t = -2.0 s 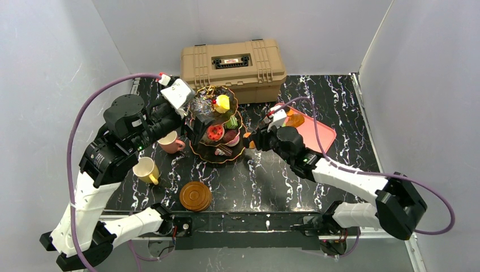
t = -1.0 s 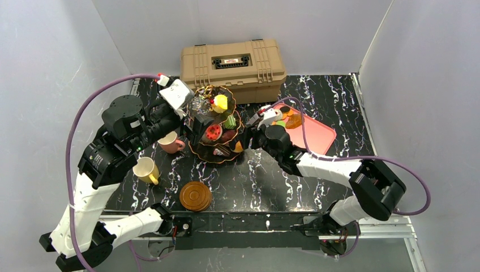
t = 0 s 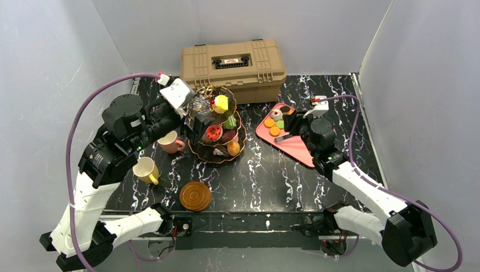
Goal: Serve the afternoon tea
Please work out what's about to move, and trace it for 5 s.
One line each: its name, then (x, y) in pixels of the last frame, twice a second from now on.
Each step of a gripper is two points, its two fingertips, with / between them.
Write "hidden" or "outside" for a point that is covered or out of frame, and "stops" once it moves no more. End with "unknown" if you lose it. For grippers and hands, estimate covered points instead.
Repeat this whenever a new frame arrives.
black tongs: (289, 136) (290, 139) (290, 141) (290, 140) hidden (290, 135) (268, 163) (256, 178) (254, 180) (254, 180) (261, 172)
robot's left gripper: (192, 94)/(214, 117) (193, 94)/(215, 118) (194, 95)/(216, 119) (194, 96)/(215, 120) (195, 96)/(216, 120) (199, 101)/(218, 128) (233, 112)/(234, 141) (240, 142)/(234, 166) (234, 146)/(228, 170) (231, 148)/(225, 172) (237, 152)/(229, 174)
robot's right gripper: (284, 115)/(293, 115) (291, 131)/(304, 134) (290, 127)/(302, 132) (290, 130)/(296, 132) (294, 128)/(294, 128) (294, 129)/(294, 129) (287, 116)/(287, 116) (274, 157)/(281, 157) (254, 177)/(265, 172) (258, 173)/(260, 172) (266, 169)/(266, 169)

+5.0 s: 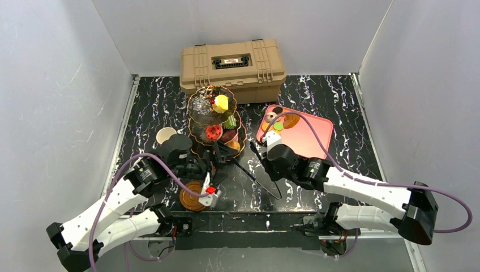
black tongs: (261, 171) (262, 166) (266, 163) (273, 152) (281, 146) (284, 134) (279, 124) (283, 105) (281, 107) (279, 110) (277, 111)
robot's left gripper: (238, 153)/(229, 174) (250, 160)/(239, 169) (247, 153)/(244, 155) (257, 142)/(255, 145) (259, 136)/(258, 141) (265, 127)/(265, 132) (263, 129)/(264, 134) (261, 119)/(263, 125) (261, 120)/(264, 126) stops
robot's right gripper: (266, 169)/(266, 169) (262, 162)/(263, 161) (264, 157)/(264, 157) (257, 144)/(272, 139) (257, 125)/(279, 120) (275, 108)/(297, 105) (299, 106)/(320, 104) (288, 114)/(306, 108) (256, 114)/(273, 106) (262, 116)/(279, 108) (250, 116)/(266, 107)

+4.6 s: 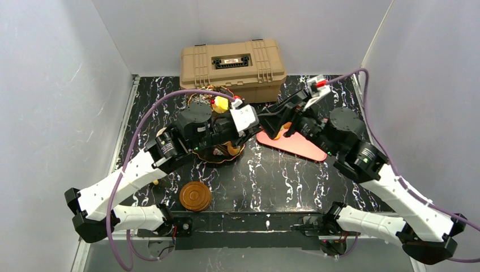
robot's left gripper: (261, 122)/(264, 128) (259, 121)/(262, 127) (252, 104)/(264, 131) (234, 95)/(252, 124) (202, 82)/(225, 106) (195, 82)/(219, 102) (193, 81)/(218, 100) (191, 80)/(216, 99) stops
robot's right gripper: (255, 115)/(272, 107) (251, 115)/(265, 107) (261, 107)/(271, 104) (272, 103)/(285, 101) (274, 104)/(284, 103) (270, 99)/(280, 98) (268, 99)/(280, 97) (268, 103)/(279, 100) stops

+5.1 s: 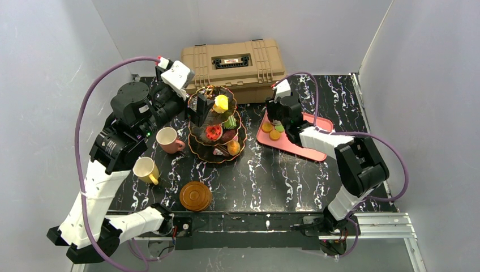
white cake with cherry: (275, 120) (277, 120) (277, 120) (267, 111) (249, 104) (216, 116) (206, 113) (203, 112) (206, 113) stops
robot's left gripper: (190, 81)/(215, 100) (190, 82)/(215, 100) (189, 82)/(214, 100) (187, 82)/(212, 100) (160, 73)/(187, 80) (160, 78)/(186, 84) (160, 79)/(186, 85) (161, 79)/(187, 86) (166, 81)/(190, 90) (181, 86)/(200, 100) (206, 88)/(213, 94)
robot's right gripper: (270, 106)/(282, 102) (270, 105)/(283, 101) (272, 107)/(283, 105) (272, 108)/(282, 105) (256, 81)/(268, 76) (217, 107)/(228, 98) (205, 104)/(216, 96) (199, 107)/(210, 100) (197, 108)/(213, 98) (227, 96)/(241, 90) (271, 108)/(283, 106)

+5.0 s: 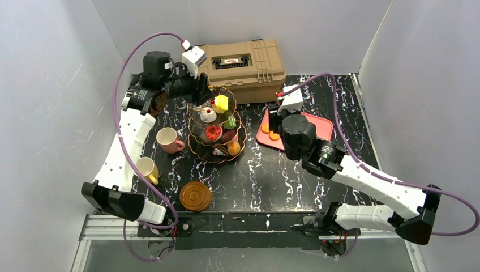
golden bun: (233, 148) (235, 144) (234, 143) (232, 144) (232, 144) (232, 143) (235, 139) (235, 135) hidden hidden hidden
white cake with cherry: (208, 115) (209, 113) (207, 115) (204, 119) (205, 119) (205, 119) (209, 119) (211, 118) (213, 113) (215, 109) (217, 105)
robot's left gripper: (206, 88)/(214, 94) (212, 85)/(213, 85) (204, 87)/(204, 87) (197, 88)/(222, 95) (193, 78)/(196, 108) (206, 85)/(199, 104) (207, 90)/(205, 94) (206, 90)/(206, 92) (209, 93)/(209, 95) (205, 93)/(206, 94) (207, 89)/(208, 90)
robot's right gripper: (272, 108)/(284, 106) (289, 110)/(300, 109) (295, 113)/(305, 113) (295, 116)/(304, 117) (294, 115)/(303, 115) stops

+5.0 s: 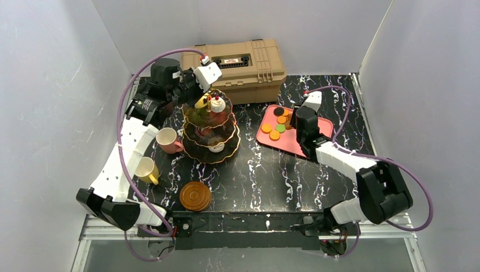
round orange cookie: (275, 135) (275, 135) (275, 135) (275, 135) (275, 136) (276, 136) (278, 137) (280, 138) hidden hidden (291, 135)
robot's left gripper: (207, 88)/(208, 89) (211, 90)/(212, 91) (206, 86)/(218, 100) (199, 81)/(218, 101) (197, 80)/(217, 99) (196, 79)/(216, 99) (195, 78)/(216, 97) (194, 77)/(215, 96) stops
robot's right gripper: (296, 112)/(304, 113) (290, 110)/(297, 111) (279, 116)/(286, 116) (276, 118)/(286, 118) (274, 121)/(286, 121) (275, 122)/(287, 121) (274, 122)/(287, 121) (277, 123)/(289, 122) (279, 123)/(289, 122) (278, 103)/(287, 102) (286, 118)/(295, 117)

